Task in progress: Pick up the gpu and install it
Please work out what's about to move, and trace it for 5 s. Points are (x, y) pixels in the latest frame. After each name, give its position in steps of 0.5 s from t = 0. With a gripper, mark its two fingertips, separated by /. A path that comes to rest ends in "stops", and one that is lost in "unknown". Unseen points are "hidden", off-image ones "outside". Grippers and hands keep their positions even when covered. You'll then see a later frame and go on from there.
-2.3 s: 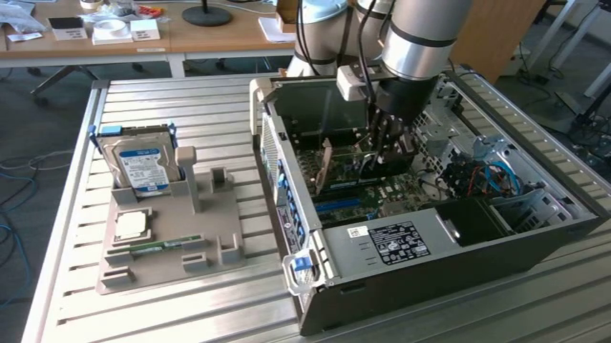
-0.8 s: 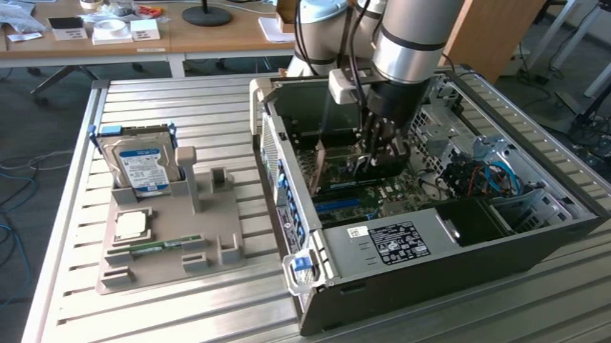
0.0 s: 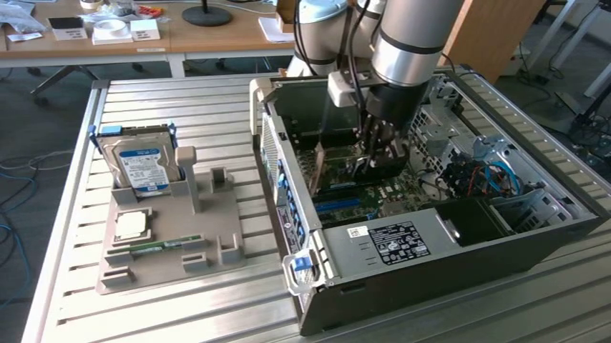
graphics card: (359, 168) (358, 168) (357, 169) (356, 171) (356, 171) (355, 172) (354, 172) (353, 174) stops
gripper: (366, 163)/(370, 170) (365, 163)/(369, 171) (364, 165)/(368, 172) (362, 166)/(366, 174) (362, 166)/(366, 174) (361, 168)/(365, 176) (360, 168)/(364, 176) (359, 169)/(362, 177) (357, 171)/(361, 179) stops

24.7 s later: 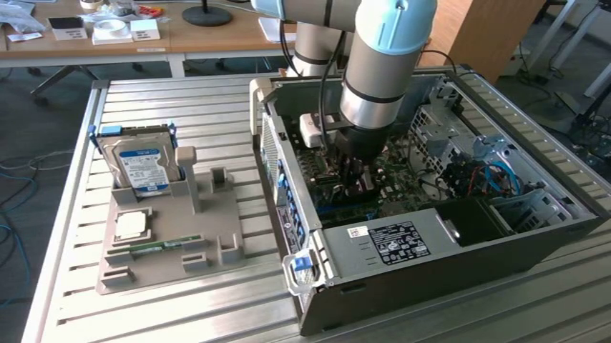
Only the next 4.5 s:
gripper: (342, 189)/(346, 197) (342, 189)/(346, 197) (342, 189)/(346, 197) (342, 189)/(346, 197) (342, 189)/(345, 197) (342, 188)/(346, 199) (342, 187)/(346, 198) (343, 183)/(348, 194) (345, 177)/(350, 188) (346, 172)/(351, 183)

